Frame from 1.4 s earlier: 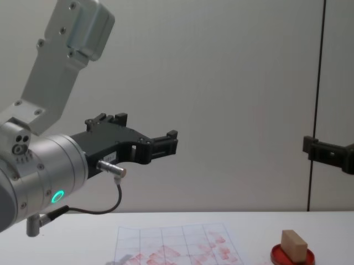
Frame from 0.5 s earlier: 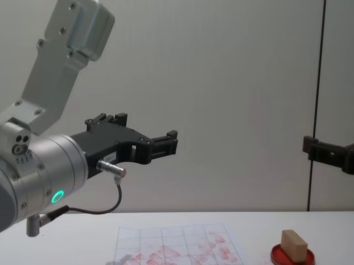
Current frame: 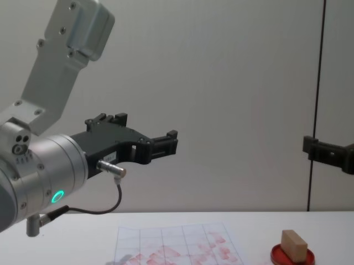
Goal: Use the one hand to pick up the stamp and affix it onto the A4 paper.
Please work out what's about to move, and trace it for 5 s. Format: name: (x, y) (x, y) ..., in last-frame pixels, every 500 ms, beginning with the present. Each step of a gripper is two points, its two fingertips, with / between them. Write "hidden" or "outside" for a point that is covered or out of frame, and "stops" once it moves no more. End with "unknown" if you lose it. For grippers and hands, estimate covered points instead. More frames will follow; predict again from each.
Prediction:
wooden block stamp: (294, 246) (294, 246) (294, 246) (294, 246) (294, 246) (294, 246) (295, 246) (298, 248) (301, 249) (299, 214) (279, 187)
round red ink pad: (293, 257) (293, 257) (293, 257) (293, 257) (293, 257) (293, 257) (293, 257) (297, 257) (300, 257) stops
robot's right gripper: (307, 138)/outside (305, 142)/(353, 134) (298, 167)/(345, 159) (289, 197)/(336, 189) (280, 215)/(326, 207) (276, 225)/(314, 220) (284, 232)/(301, 229) (292, 239)/(302, 238) (296, 241)/(306, 240) (292, 199)/(303, 198) (275, 173)/(285, 171)

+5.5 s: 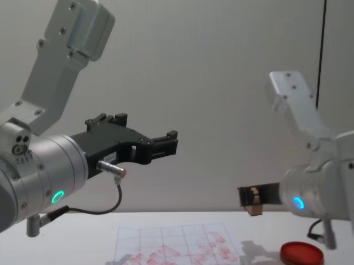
wooden block stamp: (252, 202) (235, 217) (221, 231) (216, 240) (216, 241) (215, 243) (226, 219) (241, 189) (262, 187) (277, 215) (290, 235)
robot's right gripper: (247, 187)/(257, 185) (228, 201)/(238, 199) (216, 219)/(226, 217) (212, 229)/(221, 227) (210, 233)/(220, 231) (210, 235)/(220, 234) (211, 221)/(221, 220) (228, 170)/(238, 168) (258, 173)/(268, 172) (270, 203)/(280, 202) (283, 224)/(293, 222)

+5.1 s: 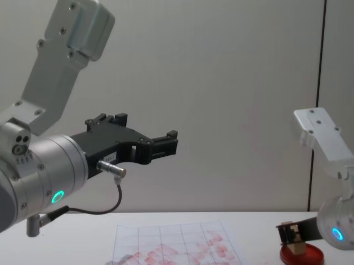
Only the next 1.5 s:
wooden block stamp: (293, 239) (301, 245) stops
robot's right gripper: (286, 226)/(296, 224) (292, 230)/(306, 228) (279, 217)/(315, 211) (280, 183)/(326, 176)

